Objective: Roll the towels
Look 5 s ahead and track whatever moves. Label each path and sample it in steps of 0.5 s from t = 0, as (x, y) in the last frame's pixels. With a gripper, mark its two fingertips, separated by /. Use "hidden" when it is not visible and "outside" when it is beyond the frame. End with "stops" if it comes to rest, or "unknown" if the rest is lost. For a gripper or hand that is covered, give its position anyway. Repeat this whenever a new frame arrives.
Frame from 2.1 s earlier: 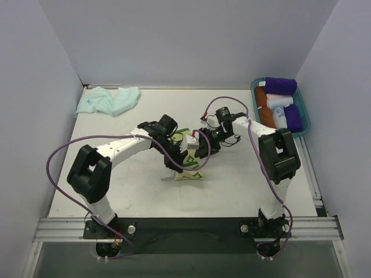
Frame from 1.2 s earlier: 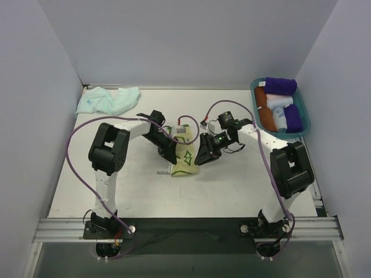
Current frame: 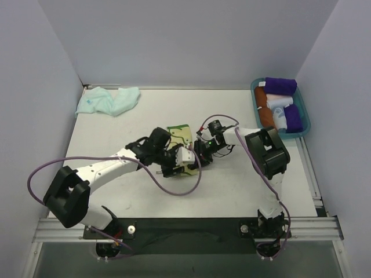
yellow towel with green pattern: (183, 151) (183, 151) (183, 152) (182, 155) (180, 157) (175, 159) (172, 159) (173, 162) (175, 162) (177, 163) (178, 163)
robot's left gripper: (180, 160)/(180, 174) (181, 167)/(179, 177) (178, 170)/(178, 172) (180, 175)/(180, 176) (179, 176)/(179, 176) (173, 176)/(174, 177) (169, 175)/(170, 175) (148, 151)/(150, 151) (145, 158)/(148, 167) (170, 174)/(166, 188) (172, 176)/(171, 180)
robot's right gripper: (188, 167)/(191, 169) (188, 167)/(191, 169) (197, 160)/(201, 163) (218, 163)/(224, 157) (200, 183)/(202, 168) (184, 180)/(185, 169) (181, 177)/(181, 174) (183, 180)/(184, 178) stops

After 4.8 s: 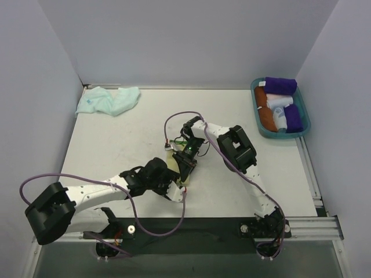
yellow towel with green pattern: (177, 163) (179, 162) (178, 162) (177, 162) (177, 162) (177, 163) (177, 167) (178, 172) (178, 174) (179, 175) (181, 176)
robot's left gripper: (173, 173)/(169, 185) (173, 177)/(172, 180) (173, 173)/(173, 175) (173, 171)/(173, 172) (173, 171)/(173, 171) (173, 169)/(173, 169) (166, 162)/(166, 164) (134, 140)/(137, 144) (139, 155)/(142, 172) (172, 178)/(167, 192) (174, 177)/(172, 182)
robot's right gripper: (182, 182)/(183, 181) (184, 176)/(187, 176) (207, 146)/(211, 144) (200, 177)/(203, 166) (180, 182)/(180, 167) (178, 174)/(177, 163) (177, 175)/(177, 171) (179, 184)/(180, 181) stops

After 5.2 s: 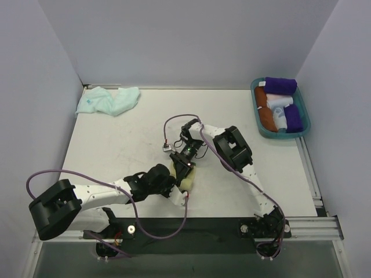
robot's left gripper: (174, 178)/(172, 183) (175, 188)/(174, 193) (175, 180)/(175, 182) (175, 176)/(175, 177) (175, 176)/(175, 177) (174, 175)/(174, 176) (153, 165)/(154, 163) (153, 174)/(158, 168) (159, 173)/(162, 168) (168, 174)/(170, 170) (169, 173)/(169, 172)
robot's right gripper: (178, 182)/(180, 182) (191, 147)/(197, 141) (220, 150)/(228, 142) (205, 184)/(208, 168) (184, 184)/(182, 166) (183, 177)/(183, 171) (183, 180)/(183, 175) stops

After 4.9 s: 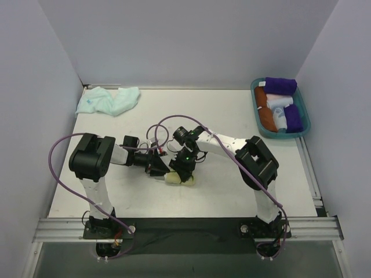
yellow towel with green pattern: (179, 178) (181, 177) (181, 177) hidden (180, 174) (182, 169) (186, 169) (183, 173) (182, 176) stops
robot's left gripper: (168, 174)/(170, 171) (169, 173)/(169, 173) (168, 172)/(168, 172) (168, 172)/(168, 172) (165, 171)/(166, 168) (144, 156)/(146, 152) (142, 156)/(145, 162) (166, 176)/(162, 187) (175, 167)/(171, 178) (174, 173)/(173, 177) (174, 174)/(173, 177)
robot's right gripper: (183, 181)/(184, 176) (185, 179)/(187, 170) (189, 182)/(190, 166) (185, 185)/(182, 170) (184, 176)/(183, 171) (184, 173)/(185, 169) (187, 174)/(188, 172) (183, 178)/(184, 176) (182, 181)/(183, 178) (184, 183)/(189, 173) (185, 185)/(190, 174)

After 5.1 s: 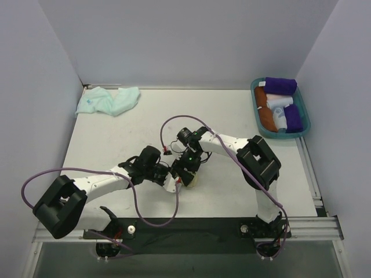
yellow towel with green pattern: (183, 177) (191, 168) (240, 125) (280, 108) (288, 101) (277, 99) (266, 96) (263, 95) stops
robot's left gripper: (174, 173)/(173, 177) (170, 168)/(168, 181) (163, 151)/(168, 164) (160, 148)/(168, 158) (157, 147)/(166, 156) (156, 146)/(165, 155) (156, 149)/(164, 156) (157, 150)/(165, 157) (157, 152)/(165, 160) (156, 153)/(165, 159) (142, 137)/(154, 141)
robot's right gripper: (186, 184)/(190, 176) (193, 176)/(195, 174) (231, 133)/(235, 133) (289, 112)/(295, 114) (280, 107)/(286, 108) (269, 99)/(274, 98) (260, 101)/(271, 100) (260, 103)/(275, 104) (261, 101)/(272, 102) (263, 99)/(270, 100) (257, 104)/(275, 107)

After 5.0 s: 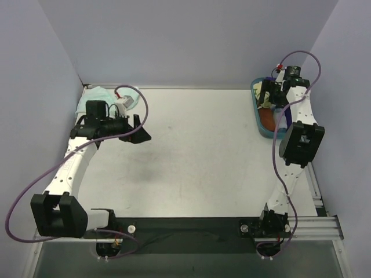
mint green towel: (108, 101) (108, 101) (110, 103) (125, 114) (188, 161) (201, 169) (201, 169) (203, 169) (196, 166) (188, 167) (188, 168)
robot's left gripper: (139, 134)/(151, 137) (112, 106)/(125, 109) (113, 100)/(124, 102) (133, 115)/(133, 115) (171, 140)/(180, 149) (159, 137)/(168, 143) (155, 142)/(165, 148) (160, 145)/(165, 148) (141, 150)/(141, 150) (132, 160)/(138, 163) (154, 138)/(159, 142)
robot's right gripper: (257, 104)/(276, 107) (251, 111)/(273, 110) (250, 126)/(271, 124) (250, 127)/(272, 126) (239, 140)/(253, 138) (223, 162)/(233, 158) (226, 170)/(235, 165) (233, 170)/(234, 169) (244, 159)/(245, 158) (241, 174)/(243, 173) (240, 173)/(242, 173)

